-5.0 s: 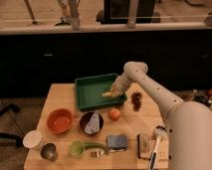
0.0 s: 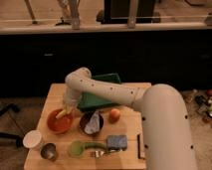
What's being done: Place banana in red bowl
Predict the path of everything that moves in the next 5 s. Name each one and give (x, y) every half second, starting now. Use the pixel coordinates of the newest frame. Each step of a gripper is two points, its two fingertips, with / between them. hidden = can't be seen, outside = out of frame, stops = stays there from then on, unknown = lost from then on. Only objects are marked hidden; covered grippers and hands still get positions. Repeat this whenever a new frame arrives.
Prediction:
small yellow banana: (61, 114) (60, 115) (59, 116) (58, 117) (57, 117) (55, 118) (54, 119) (53, 119) (53, 119) (54, 119) (55, 120)
robot's right gripper: (66, 111)/(65, 110) (64, 112)/(63, 111) (63, 112)/(62, 111) (62, 114)/(61, 113) (61, 114)/(60, 113) (59, 114)/(58, 113) (58, 116)/(57, 115) (58, 116)/(57, 115) (58, 117)/(57, 116) (58, 117)/(57, 116) (62, 122)/(54, 113)

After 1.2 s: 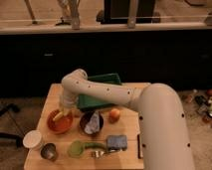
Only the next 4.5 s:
small yellow banana: (58, 116) (57, 117) (56, 117) (54, 118) (53, 119) (53, 119) (53, 119) stops
robot's right gripper: (63, 113)/(62, 112) (62, 114)/(61, 113) (60, 114)/(59, 113) (59, 114)/(58, 113) (58, 116)/(57, 115) (58, 117)/(57, 116) (58, 117)/(57, 116) (59, 119)/(56, 116) (64, 124)/(53, 111) (68, 125)/(53, 108)

